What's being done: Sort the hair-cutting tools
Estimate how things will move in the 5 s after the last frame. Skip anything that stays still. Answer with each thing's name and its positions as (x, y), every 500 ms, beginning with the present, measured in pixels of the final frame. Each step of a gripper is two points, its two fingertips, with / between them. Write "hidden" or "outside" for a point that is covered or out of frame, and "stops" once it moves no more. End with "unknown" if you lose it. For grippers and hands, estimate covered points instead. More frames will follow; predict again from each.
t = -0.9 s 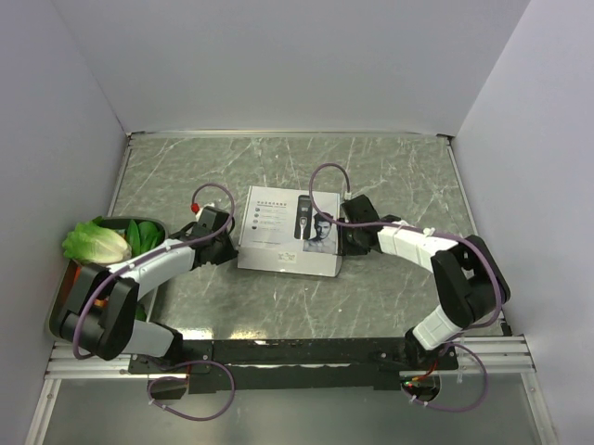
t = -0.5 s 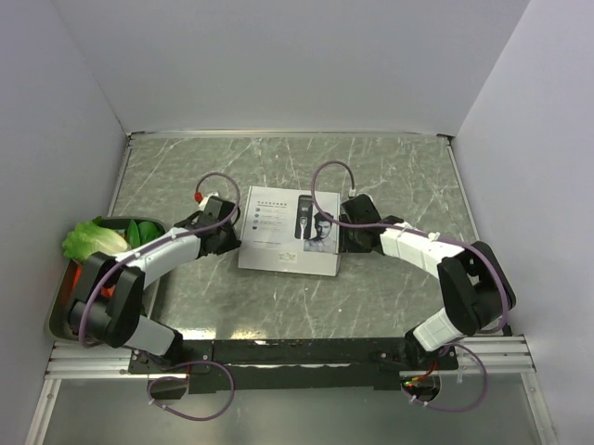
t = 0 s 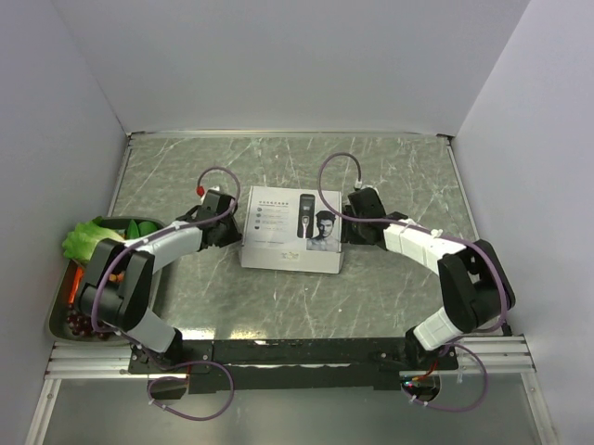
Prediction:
robot's left gripper: (235, 239)/(241, 237) (237, 242)/(242, 240) (234, 246)/(239, 244) (233, 250)/(239, 248) (234, 251)/(239, 248) (235, 253)/(241, 251) (238, 261)/(244, 259) (238, 260)/(243, 258) (236, 261)/(242, 258) stops
robot's right gripper: (343, 237)/(355, 238) (339, 235)/(350, 235) (339, 234)/(352, 234) (339, 236)/(352, 236) (340, 245)/(350, 244) (339, 250)/(350, 250) (339, 258)/(350, 257) (338, 262)/(348, 262) (340, 261)/(351, 260) stops

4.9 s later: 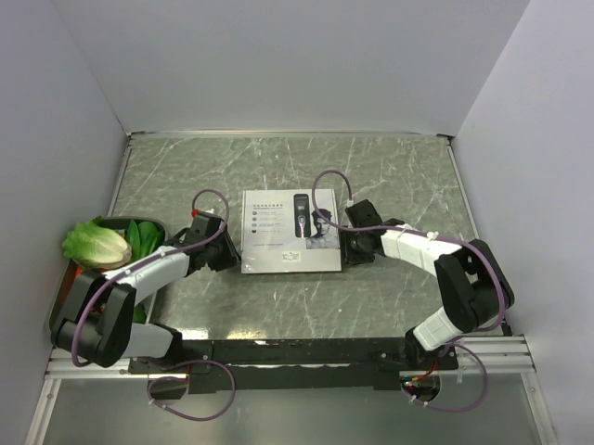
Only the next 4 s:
robot's left gripper: (235, 263)/(241, 261) (232, 256)/(238, 253) (236, 242)/(243, 239) (263, 180)/(271, 177) (283, 172)/(290, 171) (282, 185)/(287, 184) (277, 188)/(282, 188) (277, 190)/(283, 189) (243, 175)/(272, 170)
robot's right gripper: (341, 262)/(353, 261) (348, 251)/(362, 250) (327, 266)/(334, 265) (307, 277)/(313, 276) (294, 271)/(297, 270) (292, 268)/(295, 268) (296, 262)/(300, 261) (300, 264)/(310, 262) (320, 241)/(352, 237)

